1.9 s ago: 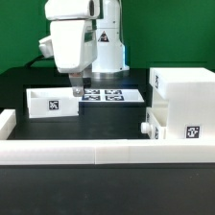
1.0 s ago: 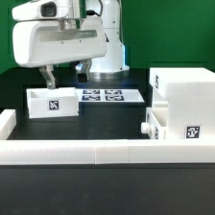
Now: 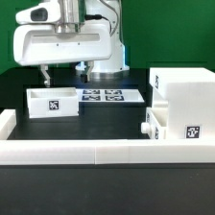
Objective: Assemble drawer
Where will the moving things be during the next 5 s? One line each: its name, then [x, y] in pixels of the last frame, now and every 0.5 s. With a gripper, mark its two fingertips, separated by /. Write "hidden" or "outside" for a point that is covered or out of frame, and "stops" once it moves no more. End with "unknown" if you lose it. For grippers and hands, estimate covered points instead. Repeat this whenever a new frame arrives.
white drawer with knob: [53, 102] [53, 102] [53, 102] [53, 102] [53, 102] [53, 102] [55, 102] [66, 103] [73, 103] [82, 103] [88, 102]
gripper: [52, 85]/[81, 82] [54, 98]/[81, 96] [56, 107]/[83, 103] [59, 106]/[86, 103] [60, 105]/[87, 103] [67, 104]/[83, 103] [73, 104]/[74, 104] [80, 104]/[82, 103] [91, 100]/[92, 100] [90, 101]/[91, 100] [90, 97]/[91, 97]

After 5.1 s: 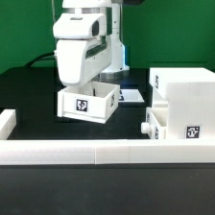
white drawer with knob: [89, 102] [94, 103] [100, 104] [106, 106] [109, 107] [118, 107] [121, 106] [127, 106] [129, 107] [130, 107] [132, 107]
gripper: [90, 98]/[90, 97] [91, 98]/[91, 97] [94, 99]/[94, 98] [95, 102]/[95, 101] [97, 102]/[97, 102] [104, 102]/[104, 101] [105, 102]/[105, 101] [110, 103]/[110, 103] [114, 104]/[114, 104] [115, 105]/[115, 104] [116, 104]/[115, 103]

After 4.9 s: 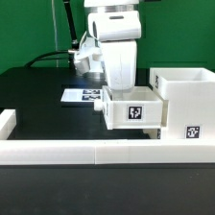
white drawer with knob: [131, 107] [133, 107] [135, 106] [136, 106] [137, 106] [137, 106] [138, 106] [138, 107] [141, 107] [143, 107] [144, 107]
gripper: [116, 104]/[116, 104] [117, 103]/[116, 102] [120, 103]/[119, 103] [120, 104]/[120, 103] [122, 104]/[122, 103] [122, 104]/[122, 103] [122, 104]/[122, 103] [122, 104]/[122, 104] [122, 104]/[122, 103] [128, 103]/[128, 103] [130, 104]/[129, 102]

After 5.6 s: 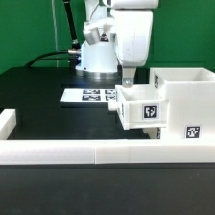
white drawer with knob: [145, 106] [145, 106] [145, 106] [145, 106] [145, 106] [146, 106] [150, 106] [155, 105] [155, 106] [160, 106] [166, 106]
gripper: [127, 86]/[122, 76] [95, 84]/[92, 74] [86, 99]/[82, 87] [84, 116]/[81, 100] [101, 116]/[95, 102] [107, 116]/[99, 103] [123, 115]/[114, 103] [128, 117]/[120, 103] [123, 118]/[116, 104] [132, 120]/[124, 106] [145, 119]/[137, 105]

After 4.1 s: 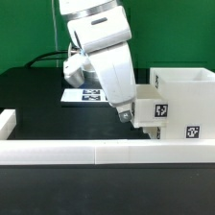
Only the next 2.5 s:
white drawer with knob: [155, 106] [161, 106] [168, 106] [173, 106] [175, 106] [182, 105]
gripper: [124, 118]/[117, 104] [135, 120]/[127, 106] [145, 119]/[137, 104] [144, 119]/[136, 104] [141, 122]/[133, 108] [153, 123]/[145, 107]

